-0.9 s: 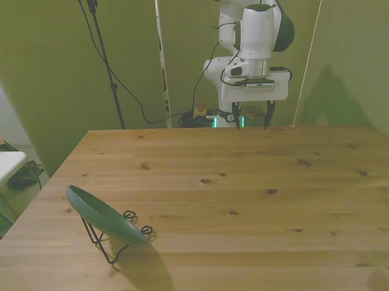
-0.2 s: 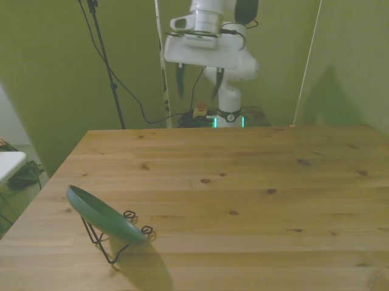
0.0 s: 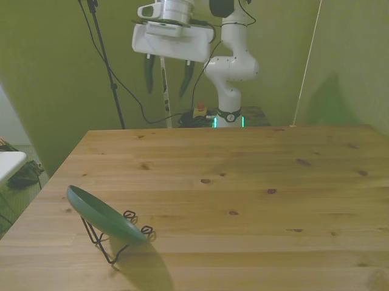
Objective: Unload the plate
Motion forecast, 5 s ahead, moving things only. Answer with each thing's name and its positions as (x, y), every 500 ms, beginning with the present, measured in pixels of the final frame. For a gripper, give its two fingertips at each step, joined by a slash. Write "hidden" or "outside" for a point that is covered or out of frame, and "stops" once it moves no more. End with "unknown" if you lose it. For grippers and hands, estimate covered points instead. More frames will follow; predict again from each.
green plate: (106, 215) (106, 215) (106, 215) (106, 215) (106, 215) (106, 215) (104, 216) (110, 213) (118, 210) (185, 193) (252, 175)
black wire plate stand: (112, 236) (112, 236) (112, 236) (112, 236) (112, 236) (112, 236) (111, 236) (112, 240) (113, 245) stops
gripper: (143, 91)/(171, 97) (105, 104)/(134, 113) (66, 130)/(96, 142) (51, 163)/(82, 177) (53, 185)/(86, 199) (54, 187)/(84, 198) (60, 194)/(78, 200) (71, 198)/(73, 198) (82, 180)/(82, 180) (165, 141)/(165, 141) (212, 168)/(212, 168)

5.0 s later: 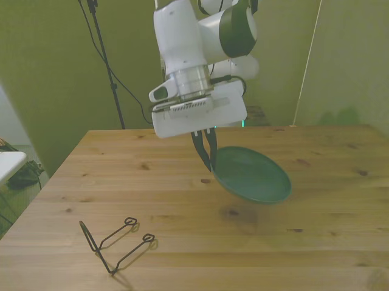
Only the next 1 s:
green plate: (252, 175) (242, 182) (232, 188)
gripper: (212, 168)/(212, 168) (200, 186)/(200, 186) (198, 187)/(198, 187)

